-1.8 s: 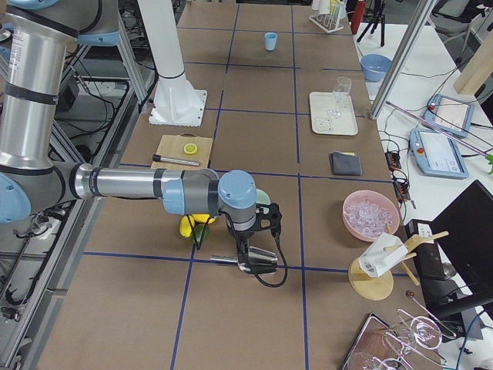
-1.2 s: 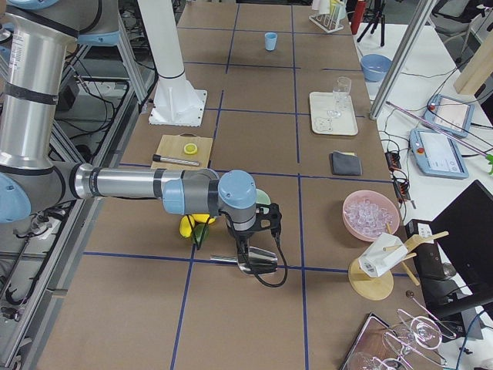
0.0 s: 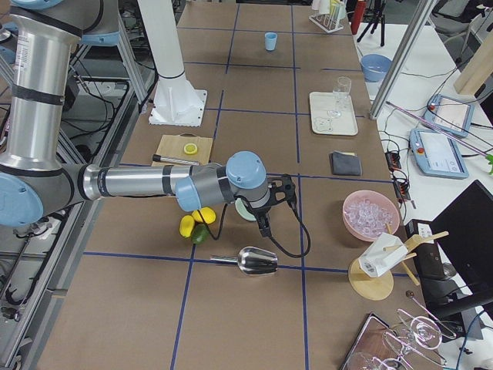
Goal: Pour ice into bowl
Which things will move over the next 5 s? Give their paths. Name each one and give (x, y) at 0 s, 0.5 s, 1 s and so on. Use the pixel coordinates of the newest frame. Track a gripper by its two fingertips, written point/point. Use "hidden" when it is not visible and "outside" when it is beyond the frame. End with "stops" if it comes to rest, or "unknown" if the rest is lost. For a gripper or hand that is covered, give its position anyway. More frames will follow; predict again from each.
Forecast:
light green bowl: (253, 205) (253, 205) (253, 205) (253, 203) (253, 201) (259, 169) (268, 115) (275, 86) (269, 81) stops
robot's right gripper: (262, 203)/(267, 230) (260, 193)/(269, 215) (250, 204)/(259, 224) (252, 210)/(260, 228) (260, 212)/(262, 216) (264, 183)/(264, 184) (268, 127)/(268, 127) (275, 95)/(275, 96) (270, 89)/(270, 89) (277, 82)/(277, 92) (298, 88)/(302, 101)

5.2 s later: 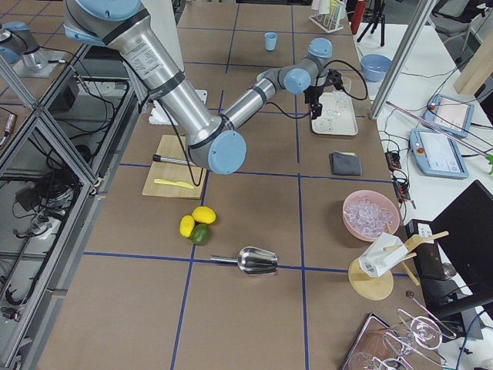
robot's left gripper: outside outside outside (282, 8)/(277, 15) (270, 20)/(267, 27) (266, 29)/(263, 36) (264, 32)/(262, 40) (265, 38)/(263, 46) (267, 43)/(265, 50) (268, 42)/(267, 50) (270, 41)/(269, 49)
robot's right gripper: (307, 106)/(314, 121) (315, 164)/(328, 182) (293, 200)/(302, 224) (282, 205)/(291, 229) (279, 206)/(288, 230) stops

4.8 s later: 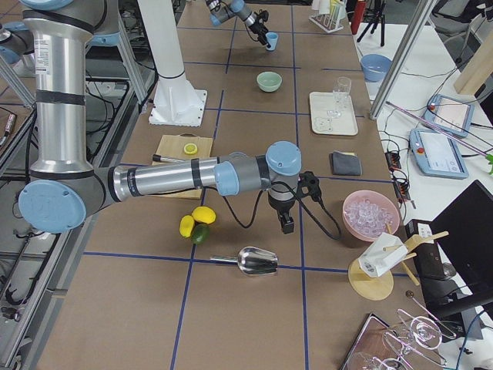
light blue cup: (271, 41) (272, 41) (273, 42) (278, 41) (283, 41) (283, 46) (283, 50) (281, 53) (279, 56) stops
robot's left gripper: (270, 42)/(268, 49) (271, 42)/(270, 49) (272, 44)/(271, 49) (278, 40)/(275, 47) (286, 43)/(281, 50) (293, 39)/(288, 49) (290, 47)/(285, 59) (286, 52)/(282, 62) (283, 54)/(280, 61) stops
robot's right gripper: (277, 205)/(285, 229) (277, 205)/(286, 229) (278, 205)/(286, 229) (278, 205)/(286, 229) (277, 207)/(285, 231) (277, 209)/(285, 233) (275, 212)/(282, 237) (271, 215)/(278, 240) (269, 218)/(275, 243) stops

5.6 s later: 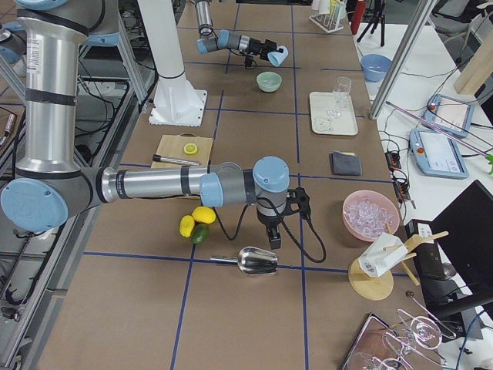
light blue cup: (277, 55) (276, 48) (275, 41) (275, 44) (274, 49) (278, 44) (279, 41) (277, 40) stops
robot's left gripper: (282, 53)/(278, 59) (281, 45)/(277, 57) (280, 40)/(275, 51) (277, 45)/(273, 53) (277, 51)/(272, 59) (282, 47)/(279, 53) (279, 43)/(278, 49) (277, 43)/(276, 48) (275, 41)/(275, 47) (275, 40)/(273, 48) (285, 24)/(282, 33)

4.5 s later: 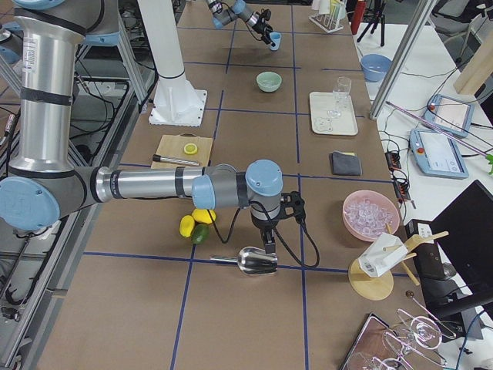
robot's left gripper: (275, 39)/(273, 47) (286, 23)/(283, 32) (296, 2)/(291, 13) outside outside outside/(275, 0) stops
robot's right gripper: (263, 222)/(269, 248) (264, 221)/(269, 247) (265, 220)/(270, 246) (265, 220)/(270, 246) (266, 215)/(272, 241) (271, 181)/(277, 203) (271, 126)/(281, 144) (261, 83)/(267, 99) (266, 72)/(269, 86) (268, 81)/(270, 93) (267, 86)/(269, 95)

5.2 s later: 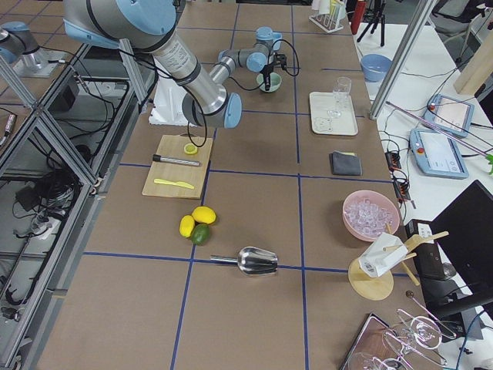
light green bowl: (269, 81) (273, 79) (278, 77) hidden hidden hidden (259, 189) stops
robot's right gripper: (267, 88)/(267, 91) (268, 84)/(268, 84) (278, 78)/(278, 79) (284, 98)/(284, 99) (278, 139)/(279, 140) (267, 184)/(268, 184) (266, 206)/(267, 208) (270, 202)/(276, 216) (280, 220)/(289, 243) (275, 252)/(281, 278) (270, 253)/(275, 280)

